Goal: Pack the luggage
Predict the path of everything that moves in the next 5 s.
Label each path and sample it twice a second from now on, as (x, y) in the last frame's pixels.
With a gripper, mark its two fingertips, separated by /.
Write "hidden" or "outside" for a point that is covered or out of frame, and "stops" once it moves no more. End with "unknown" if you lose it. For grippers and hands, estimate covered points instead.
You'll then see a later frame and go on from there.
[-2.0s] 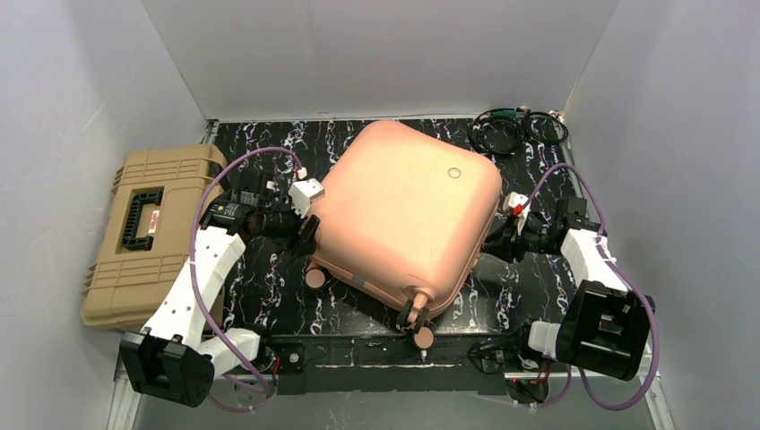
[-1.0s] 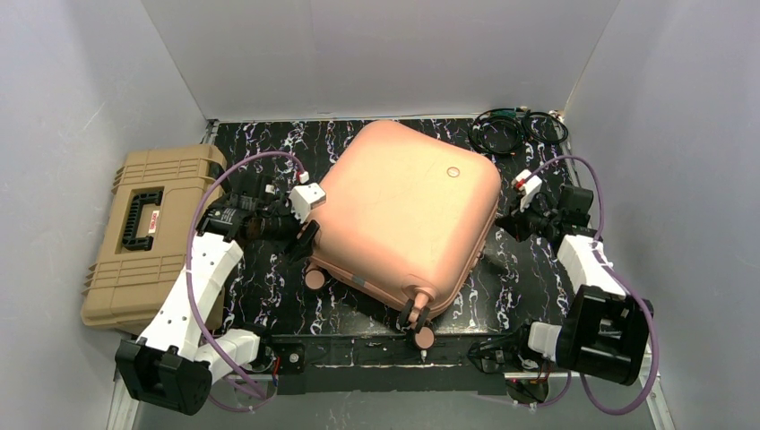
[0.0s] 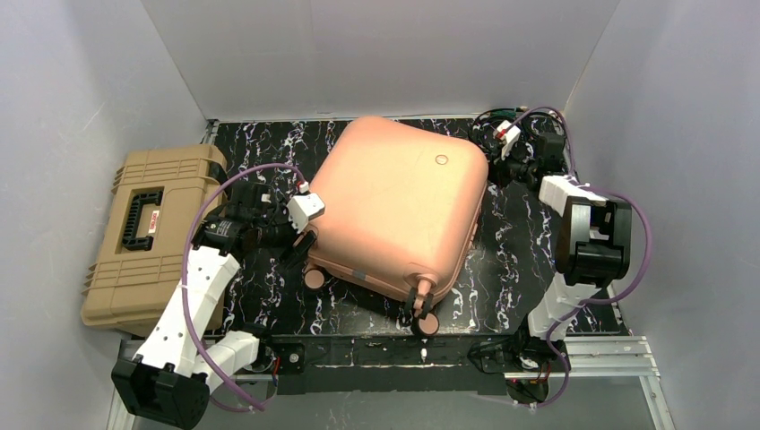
pink hard-shell suitcase: (395, 213) (387, 208) (379, 204) (372, 203) (370, 205) (373, 211) (385, 220) (397, 229) (400, 232) (406, 228) (427, 218)
robot's left gripper: (293, 237)/(306, 256) (273, 209)/(288, 226) (253, 173)/(279, 199) (243, 79)/(280, 100) (288, 109)/(316, 128) (313, 115)/(336, 137) (331, 127)/(349, 149) (356, 135)/(371, 158) (346, 126)/(368, 148) (246, 134)/(284, 161) (275, 186)/(303, 210)
robot's right gripper: (480, 170)/(480, 170) (476, 178)/(476, 178) (477, 190)/(477, 190) (474, 192)/(474, 192) (469, 199)/(469, 199) (475, 211)/(475, 211) (480, 199)/(480, 199) (455, 176)/(455, 176) (444, 158)/(444, 158) (453, 158)/(453, 158) (498, 167)/(498, 167)

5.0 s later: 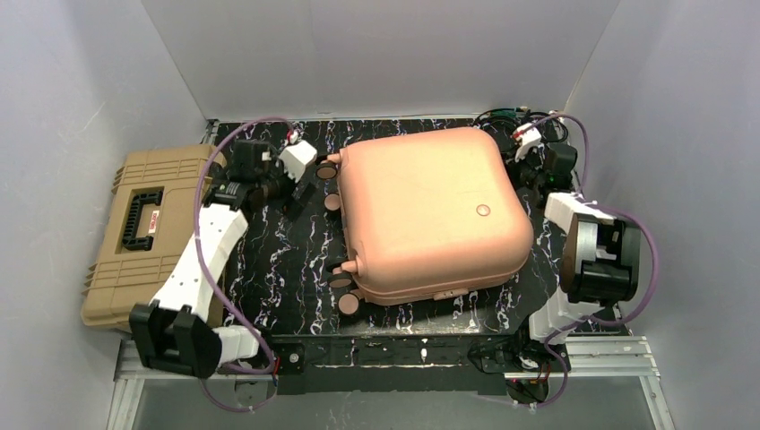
pink hard-shell suitcase: (429, 217) (435, 221) (425, 206) (425, 205) (390, 204) (381, 203) (381, 203) (381, 203) (381, 203) (384, 201) (388, 198)
robot's left gripper: (276, 182)/(304, 206) (313, 147)/(338, 173) (322, 114)/(347, 137) (292, 128)/(325, 152) (303, 159)/(330, 186) (366, 131)/(390, 163) (390, 144)/(413, 176) (392, 139)/(415, 169) (414, 114)/(437, 143) (431, 103)/(450, 134) (440, 112)/(453, 141)
robot's right gripper: (499, 168)/(499, 168) (515, 173)/(515, 173) (521, 180)/(521, 180) (511, 198)/(511, 198) (468, 216)/(468, 216) (479, 215)/(484, 209) (477, 214)/(484, 205) (471, 212)/(475, 207) (477, 206)/(477, 206) (482, 198)/(482, 198) (482, 190)/(482, 190)

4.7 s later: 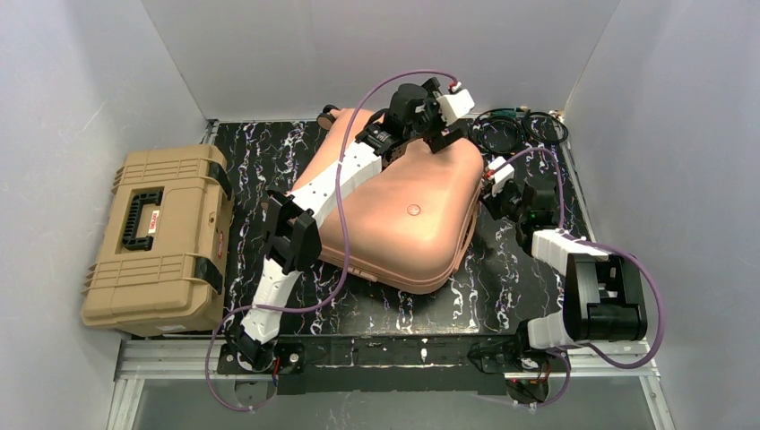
pink hard-shell suitcase: (386, 200) (391, 196) (391, 195) (392, 193) (391, 191) (390, 189) (391, 187) (393, 185) (397, 184) (388, 194) (362, 212)
robot's left gripper: (435, 103)/(452, 135) (441, 122)/(453, 152) (441, 129)/(452, 155) (454, 148)/(459, 165) (341, 117)/(365, 133) (287, 124)/(312, 136) (283, 125)/(306, 136) (291, 120)/(311, 131) (297, 120)/(317, 131) (298, 107)/(327, 125) (311, 96)/(341, 116)
robot's right gripper: (483, 193)/(483, 193) (488, 183)/(488, 183) (489, 182)/(489, 182) (484, 166)/(484, 166) (482, 163)/(482, 163) (480, 158)/(480, 158) (476, 155)/(476, 155) (475, 154)/(475, 154) (475, 149)/(475, 149) (480, 173)/(480, 173) (459, 224)/(459, 224)

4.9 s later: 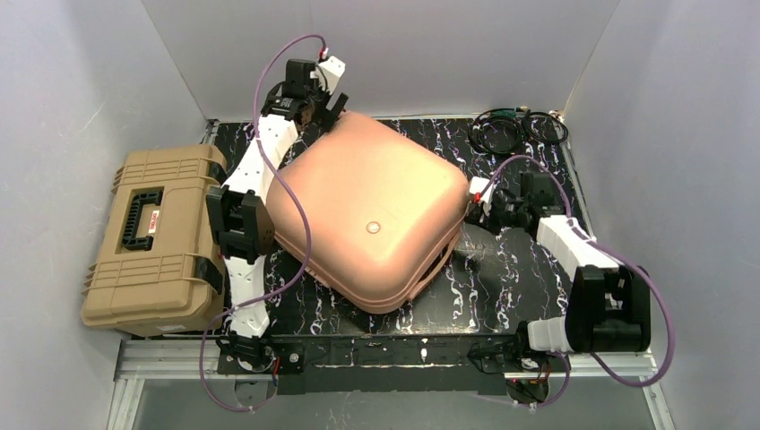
robot's left gripper: (301, 99)/(330, 118) (429, 102)/(450, 135) (438, 128)/(453, 160) (453, 147)/(457, 167) (461, 157)/(463, 173) (451, 160)/(458, 183) (346, 86)/(378, 111) (259, 88)/(294, 104) (266, 106)/(296, 124) (272, 111)/(300, 130) (313, 101)/(337, 124)
robot's right gripper: (463, 219)/(463, 219) (451, 237)/(451, 237) (455, 235)/(455, 235) (463, 227)/(463, 227) (458, 207)/(458, 207) (441, 184)/(441, 184) (441, 180)/(441, 180) (440, 180)/(440, 180) (441, 180)/(441, 180) (440, 181)/(440, 181) (457, 197)/(457, 197)

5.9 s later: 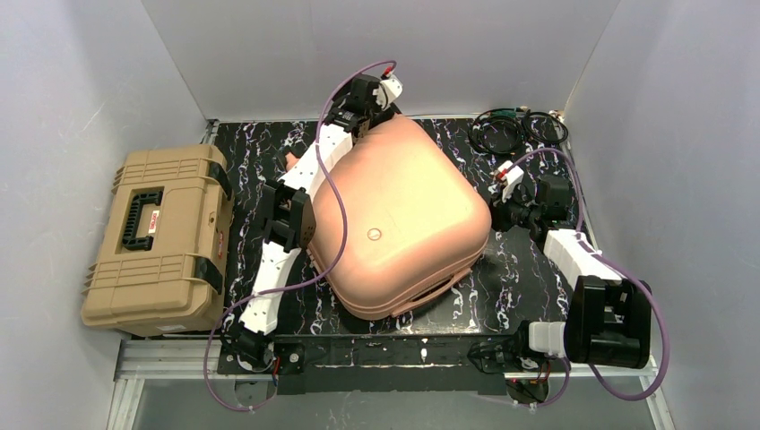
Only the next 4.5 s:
pink hard-shell suitcase: (392, 219) (396, 229) (397, 232) (401, 231) (406, 229) (410, 228) stops
robot's left gripper: (346, 98)/(368, 122) (338, 68)/(370, 94) (250, 152)/(284, 178) (262, 201)/(290, 222) (280, 163)/(308, 179) (296, 144)/(323, 160) (304, 141)/(332, 158) (296, 144)/(329, 162) (291, 192)/(316, 228) (297, 284)/(301, 334)
robot's right gripper: (477, 213)/(481, 210) (485, 184)/(497, 175) (491, 182)/(504, 172) (485, 188)/(499, 176) (471, 181)/(483, 171) (477, 179)/(491, 170) (487, 177)/(504, 169) (509, 169)/(543, 156) (491, 189)/(514, 155) (479, 259)/(488, 221)

